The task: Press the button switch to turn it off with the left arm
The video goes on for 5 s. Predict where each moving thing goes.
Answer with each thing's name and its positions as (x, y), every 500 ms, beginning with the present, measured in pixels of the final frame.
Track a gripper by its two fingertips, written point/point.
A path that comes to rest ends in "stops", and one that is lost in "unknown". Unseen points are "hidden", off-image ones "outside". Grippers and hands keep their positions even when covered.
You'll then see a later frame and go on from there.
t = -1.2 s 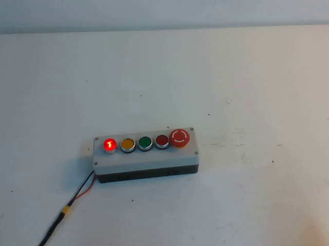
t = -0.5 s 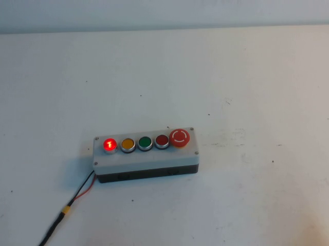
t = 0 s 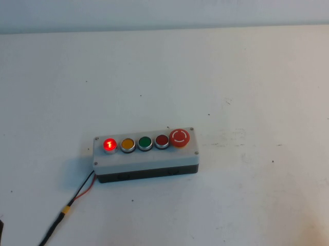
robot's left gripper: outside outside (34, 199)/(34, 199) (92, 163)/(92, 163) (110, 139)/(110, 139) (109, 147)/(109, 147) (107, 142)/(107, 142) (108, 142)/(108, 142) (107, 137)/(107, 137) (65, 138)/(65, 138) (33, 191)/(33, 191)

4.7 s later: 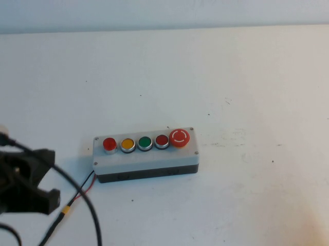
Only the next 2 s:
robot's left gripper: (48, 161)/(48, 161) (33, 181)/(33, 181) outside (8, 237)/(8, 237) (8, 237)/(8, 237)

